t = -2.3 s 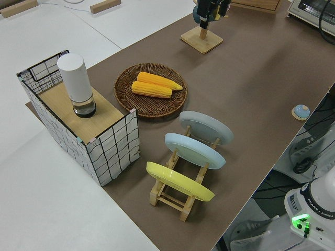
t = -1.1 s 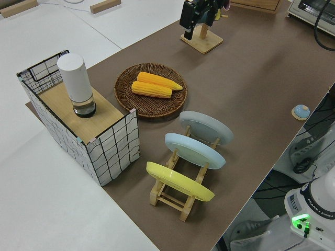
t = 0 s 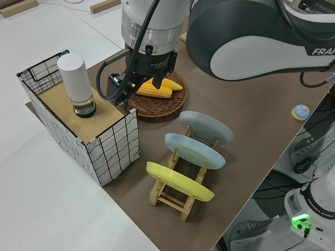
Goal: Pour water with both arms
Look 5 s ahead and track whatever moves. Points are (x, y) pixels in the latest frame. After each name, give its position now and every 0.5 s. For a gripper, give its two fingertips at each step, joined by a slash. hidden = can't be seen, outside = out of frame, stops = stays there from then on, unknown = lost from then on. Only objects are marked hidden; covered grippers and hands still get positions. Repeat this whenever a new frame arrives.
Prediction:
white and clear water bottle: (77, 86) (77, 86) (77, 86) (77, 86) (77, 86) (77, 85) (76, 85) (75, 84) (73, 78) (69, 68) (95, 52)
robot's left gripper: (156, 86)/(126, 105) (129, 84)/(99, 103) (109, 84)/(81, 103) (99, 85)/(72, 103) (92, 81)/(65, 99) (90, 82)/(65, 98) (86, 81)/(65, 94) (83, 82)/(65, 93) (78, 75)/(60, 87) (77, 65)/(59, 79) (94, 40)/(77, 53)
robot's right gripper: outside outside/(232, 7) outside/(226, 1) outside outside outside outside outside outside outside outside

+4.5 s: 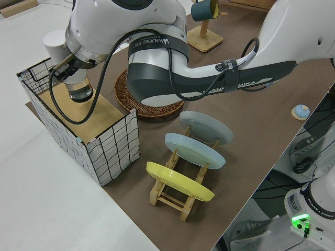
white and clear water bottle: (69, 67) (96, 50) (124, 34) (151, 24) (175, 26) (200, 28) (219, 34) (234, 43) (241, 48) (242, 50) (248, 51)
pink mug: hidden hidden hidden hidden hidden (254, 30) (250, 39) (241, 56) (236, 66) (232, 71) (231, 72)
robot's left gripper: (77, 65)/(59, 78) (95, 38)/(78, 51) (125, 18)/(110, 30) (158, 17)/(148, 28) (191, 18)/(182, 28) (205, 27)/(196, 37) (227, 38)/(219, 47) (240, 45)/(231, 53) (244, 51)/(235, 60) (244, 52)/(236, 60) (247, 51)/(238, 60)
robot's right gripper: outside outside outside outside outside (263, 9)/(263, 9) (254, 35)/(253, 36) (249, 50)/(249, 51) (245, 62)/(244, 62) (244, 62)/(238, 63) (252, 45)/(239, 48)

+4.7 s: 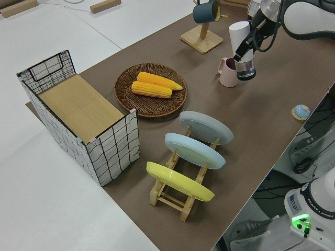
white and clear water bottle: (242, 51) (251, 52) (259, 52) (264, 58) (264, 64) (262, 65) (261, 66) (261, 67) (262, 66) (263, 66) (264, 66)
robot's left gripper: (245, 52)/(236, 60) (249, 51)/(240, 59) (260, 51)/(250, 58) (269, 58)/(259, 65) (266, 67)/(257, 74) (262, 68)/(253, 74) (263, 67)/(254, 74) (264, 68)/(255, 75) (264, 66)/(255, 73) (266, 67)/(257, 73) (268, 68)/(259, 74)
robot's right gripper: (246, 59)/(236, 63) (258, 34)/(245, 36) outside outside outside stops

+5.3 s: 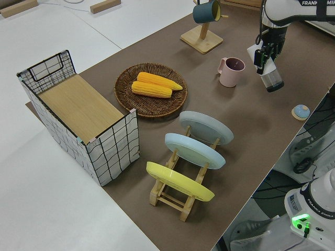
white and clear water bottle: (265, 67) (266, 65) (266, 64) (267, 63) (267, 64) (267, 64) (267, 64) (266, 64) (265, 64) (263, 65) (248, 57)

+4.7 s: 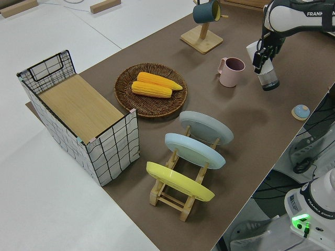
white and clear water bottle: (263, 65) (241, 53) (220, 42) (195, 35) (155, 47) (116, 58) (86, 69) (83, 80) (80, 89) stops
robot's left gripper: (266, 66)/(257, 73) (261, 69)/(253, 76) (237, 58)/(230, 67) (195, 27)/(188, 37) (144, 21)/(133, 31) (110, 45)/(93, 56) (90, 72)/(71, 82) (87, 83)/(68, 95) (87, 87)/(69, 98) (90, 80)/(62, 97) (92, 79)/(63, 97)

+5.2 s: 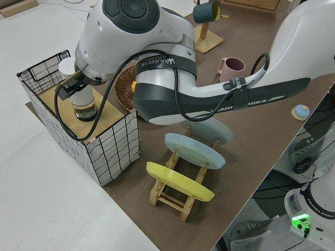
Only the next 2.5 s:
robot's left gripper: (96, 76)/(67, 94) (115, 90)/(86, 110) (141, 78)/(116, 101) (170, 36)/(148, 54) (193, 20)/(174, 34) (212, 11)/(196, 23)

